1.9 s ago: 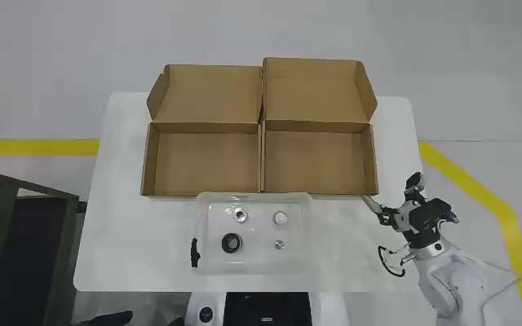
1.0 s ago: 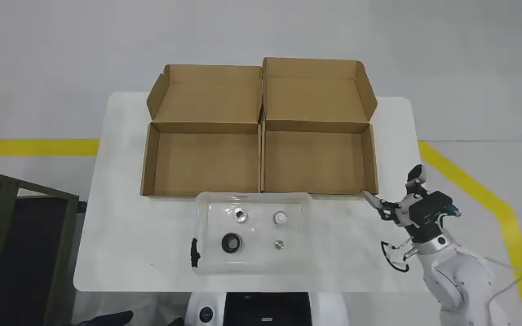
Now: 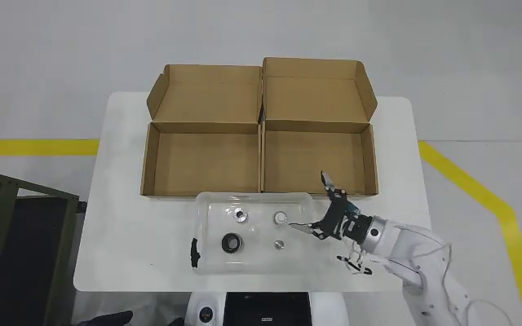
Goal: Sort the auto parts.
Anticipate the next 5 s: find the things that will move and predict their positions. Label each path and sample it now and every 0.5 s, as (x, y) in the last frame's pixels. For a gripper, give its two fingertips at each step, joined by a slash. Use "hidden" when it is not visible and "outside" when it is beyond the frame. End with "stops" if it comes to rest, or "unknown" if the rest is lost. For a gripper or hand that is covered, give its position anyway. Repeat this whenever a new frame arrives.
white spray bottle: (280, 218) (280, 218) (280, 218) (280, 218) (280, 218) (277, 218) (282, 200) (300, 174) (319, 159) (317, 152) (307, 143)
robot's right gripper: (289, 227)/(316, 174) (269, 252)/(284, 195) (266, 259)/(278, 203) (269, 255)/(282, 201) (269, 234)/(276, 206) (266, 228)/(270, 212) (262, 210)/(268, 193) (294, 174)/(301, 158) (312, 161)/(317, 147) (306, 155)/(314, 142) (296, 143)/(307, 132)

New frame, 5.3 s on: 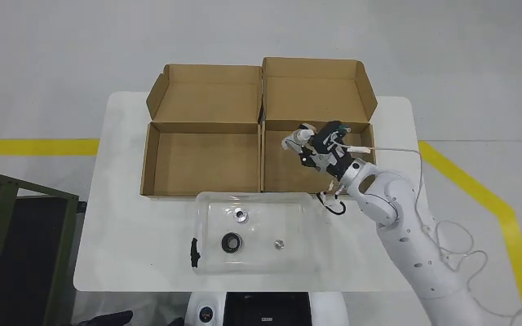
white spray bottle: (298, 139) (289, 141) (283, 143) stops
robot's right gripper: (287, 141)/(297, 130) (277, 142)/(286, 132) (271, 145)/(281, 134) (268, 157)/(298, 119) (267, 195)/(291, 143) (269, 236)/(285, 178) (273, 260)/(283, 202) (276, 263)/(283, 208) (276, 254)/(279, 220) (277, 256)/(279, 225) (276, 248)/(276, 235)

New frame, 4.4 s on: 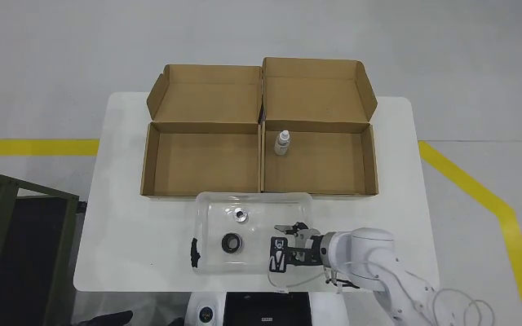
small silver and yellowish part: hidden hidden hidden (267, 219) (272, 201) (281, 188) (287, 180) (298, 165) (297, 161) hidden hidden
robot's right gripper: (277, 255)/(279, 225) (276, 252)/(277, 231) (270, 241)/(271, 233) (263, 224)/(265, 216) (273, 199)/(276, 191) (281, 193)/(285, 185) (285, 183)/(290, 175) (292, 166)/(296, 159) (292, 161)/(296, 155) (292, 158)/(296, 153) (288, 162)/(301, 144)

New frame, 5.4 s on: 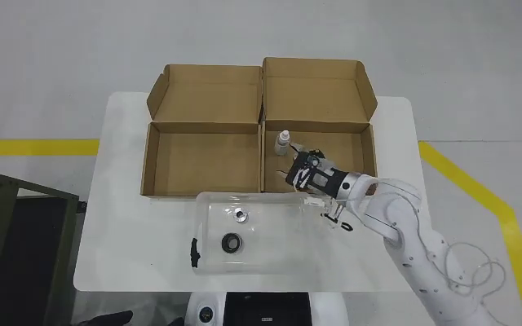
silver metal cylinder: (241, 216) (241, 216) (241, 216) (241, 216) (241, 216) (241, 216) (237, 217) (232, 217) (232, 215) (248, 203) (264, 190)
robot's right gripper: (276, 174)/(292, 145) (244, 212)/(255, 177) (234, 231)/(240, 198) (235, 228)/(239, 200) (237, 227)/(241, 200) (236, 227)/(240, 201) (234, 228)/(238, 204) (232, 223)/(234, 209) (222, 225)/(224, 209) (238, 209)/(242, 190) (260, 196)/(265, 177)

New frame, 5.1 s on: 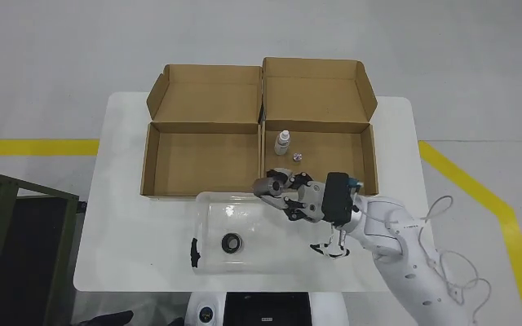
silver metal cylinder: (268, 187) (270, 183) (270, 183) (260, 175) (247, 158) (241, 148) (240, 144) hidden hidden hidden hidden
robot's right gripper: (261, 194)/(266, 176) (263, 190)/(269, 172) (263, 190)/(269, 172) (253, 181)/(259, 165) (237, 163)/(243, 148) (233, 154)/(238, 141) (232, 149)/(238, 136) (232, 148)/(237, 136) (230, 150)/(235, 138) (228, 156)/(236, 134) (210, 167)/(221, 131)

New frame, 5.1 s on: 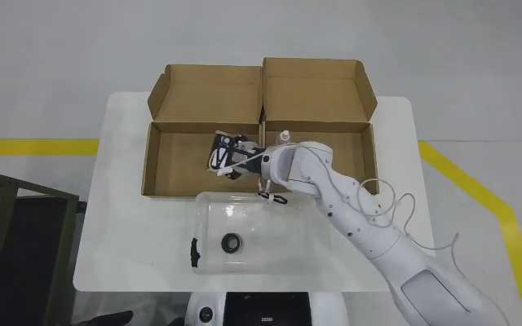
black cylindrical sleeve: (232, 243) (232, 243) (232, 243) (232, 243) (232, 243) (232, 243) (232, 243) (228, 242) (226, 235) (236, 215) (250, 192)
robot's right gripper: (209, 173)/(220, 134) (213, 214)/(225, 164) (221, 243)/(234, 190) (225, 266)/(235, 206) (227, 267)/(235, 211) (227, 263)/(233, 217) (226, 263)/(231, 221) (223, 256)/(226, 230) (220, 249)/(223, 224) (219, 238)/(224, 210) (241, 206)/(250, 178)

